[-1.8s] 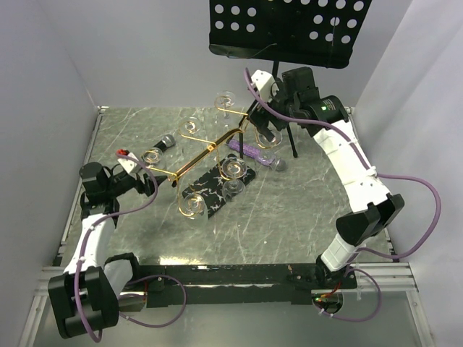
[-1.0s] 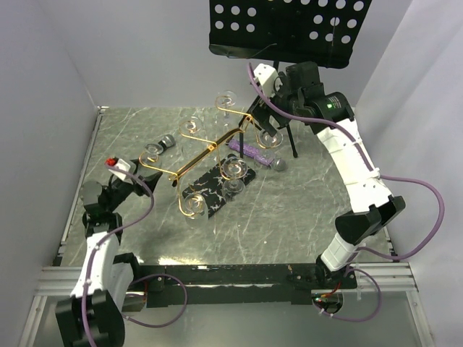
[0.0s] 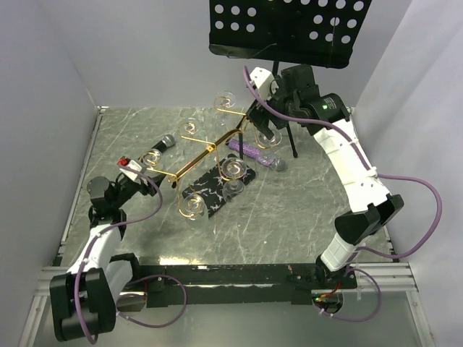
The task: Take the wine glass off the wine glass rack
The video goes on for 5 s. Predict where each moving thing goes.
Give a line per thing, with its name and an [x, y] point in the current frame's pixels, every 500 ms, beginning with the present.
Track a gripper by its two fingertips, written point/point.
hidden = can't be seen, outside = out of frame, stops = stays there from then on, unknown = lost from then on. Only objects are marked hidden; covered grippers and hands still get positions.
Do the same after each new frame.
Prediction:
clear wine glass: [153, 171] [150, 169] [149, 168] [150, 171] [155, 172] [160, 172] [152, 168] [146, 169] [133, 169] [120, 168] [127, 179]
robot's left gripper: [151, 160]/[166, 173] [150, 157]/[165, 167] [145, 159]/[161, 168] [149, 163]/[164, 174] [156, 165]/[169, 180] [157, 162]/[170, 177] [149, 158]/[164, 169] [141, 162]/[158, 170] [124, 174]/[142, 180] [117, 176]/[134, 176] [134, 188]/[142, 177]
robot's right gripper: [258, 129]/[275, 106] [256, 131]/[272, 107] [256, 131]/[272, 108] [255, 133]/[270, 110] [254, 133]/[269, 111] [253, 134]/[268, 112] [252, 134]/[267, 111] [250, 132]/[266, 110] [246, 129]/[262, 106] [255, 136]/[273, 112] [244, 187]/[251, 159]

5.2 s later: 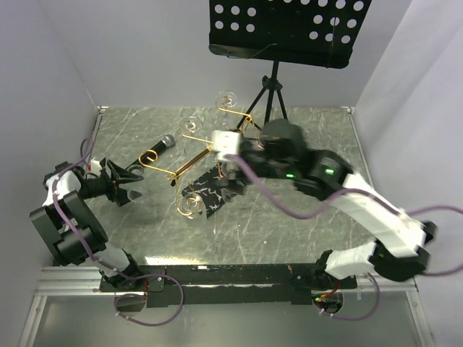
clear wine glass: [133, 185] [128, 187] [123, 189] [120, 191] [112, 193] [112, 186] [116, 165] [145, 114] [272, 87] [320, 132] [337, 155]
robot's left gripper: [141, 193]/[143, 178] [132, 196]/[123, 180] [133, 193]/[124, 177] [133, 193]/[124, 177] [136, 196]/[125, 179] [127, 190]/[111, 167] [124, 187]/[107, 165] [111, 181]/[103, 158] [124, 172]/[136, 158] [124, 167]/[141, 157] [123, 168]/[140, 159]
robot's right gripper: [213, 182]/[218, 154] [133, 186]/[139, 163] [124, 183]/[128, 166] [127, 190]/[130, 173] [126, 183]/[127, 179] [122, 171]/[122, 169] [124, 146]/[125, 144] [129, 113]/[131, 111] [291, 77]/[294, 76] [347, 153]/[349, 152] [341, 160]/[344, 160]

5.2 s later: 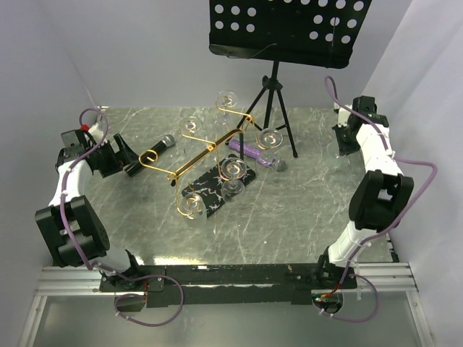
robot's left gripper: [123, 168]/[140, 159] [122, 167]/[140, 158] [123, 168]/[141, 158] [123, 167]/[141, 158] [122, 164]/[140, 155] [120, 160]/[139, 152] [116, 161]/[136, 152] [116, 165]/[137, 157] stops
robot's right gripper: [342, 155]/[344, 154] [346, 159]/[348, 159] [344, 161]/[346, 161] [338, 161]/[352, 161] [345, 151]/[364, 151] [310, 169]/[329, 162] [255, 214]/[262, 188] [221, 229]/[222, 201] [202, 226]/[205, 200] [187, 227]/[191, 199] [184, 223]/[192, 197]

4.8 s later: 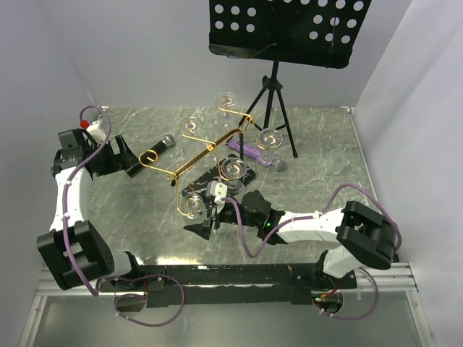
clear wine glass: [194, 209] [194, 209] [194, 209] [195, 209] [196, 211] [196, 213] [194, 213] [189, 213] [187, 205] [190, 198] [196, 200]
robot's right gripper: [183, 225]/[190, 199] [185, 222]/[193, 197] [188, 225]/[194, 202] [188, 225]/[193, 203] [190, 224]/[195, 202] [191, 227]/[195, 204] [189, 227]/[193, 205] [183, 228]/[186, 205] [180, 218]/[187, 198] [180, 210]/[191, 193] [189, 215]/[199, 197]

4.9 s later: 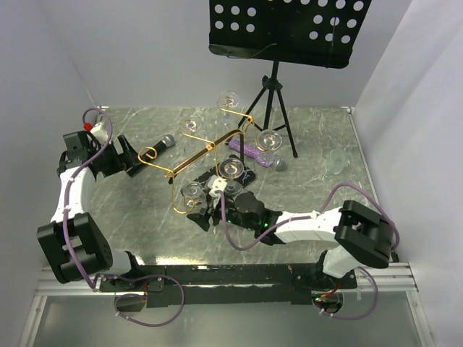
clear wine glass: [195, 199] [205, 204] [226, 209] [246, 180] [249, 132] [254, 138] [253, 143] [255, 153] [265, 166] [286, 206] [305, 218]
robot's left gripper: [125, 167]/[144, 160] [127, 168]/[145, 160] [118, 165]/[139, 160] [91, 102]/[123, 114] [184, 95]/[201, 126] [239, 110]/[247, 137] [255, 115]/[259, 139] [263, 125]/[266, 136] [249, 127]/[257, 158] [238, 126]/[248, 156] [221, 112]/[236, 143]
robot's right gripper: [187, 215]/[197, 197] [194, 218]/[204, 199] [218, 228]/[226, 208] [245, 202]/[253, 178] [254, 155]/[266, 141] [253, 168]/[261, 159] [246, 169]/[255, 159] [244, 172]/[254, 160] [259, 190]/[268, 174] [299, 228]/[303, 207] [317, 230]/[316, 210]

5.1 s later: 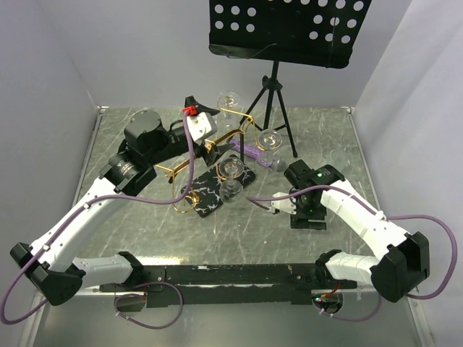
clear wine glass: [307, 219] [325, 216] [330, 208] stops
robot's left gripper: [220, 112]/[235, 143] [214, 113]/[230, 143] [211, 112]/[227, 142] [210, 113]/[226, 142] [209, 112]/[226, 141] [208, 114]/[225, 143] stops
robot's right gripper: [319, 228]/[318, 208] [347, 226]/[346, 207] [346, 213]/[347, 195] [345, 215]/[347, 198] [344, 216]/[346, 199] [344, 220]/[347, 197] [345, 223]/[350, 200] [338, 215]/[348, 192] [327, 216]/[333, 205] [325, 210]/[330, 202] [328, 203]/[328, 203]

